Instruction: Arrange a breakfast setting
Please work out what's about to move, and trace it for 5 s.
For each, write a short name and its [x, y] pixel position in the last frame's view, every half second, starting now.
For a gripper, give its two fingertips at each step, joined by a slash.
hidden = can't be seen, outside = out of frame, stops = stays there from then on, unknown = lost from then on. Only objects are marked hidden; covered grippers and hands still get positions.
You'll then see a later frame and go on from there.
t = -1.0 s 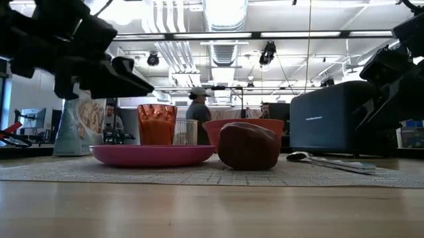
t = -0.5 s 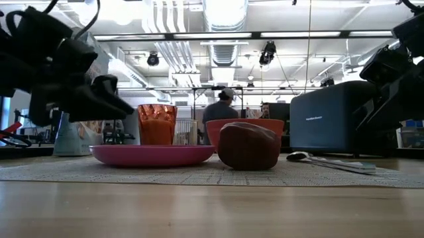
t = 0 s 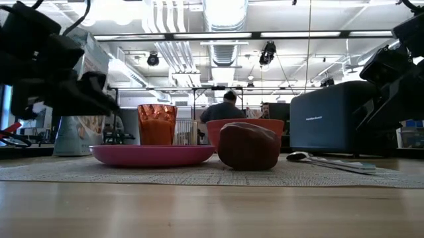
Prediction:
robot's left gripper: [121, 106]/[113, 109] [107, 110]/[98, 114] [112, 80]/[105, 81] [113, 79]/[106, 81] [113, 83]/[105, 85] [113, 86]/[105, 88] stops

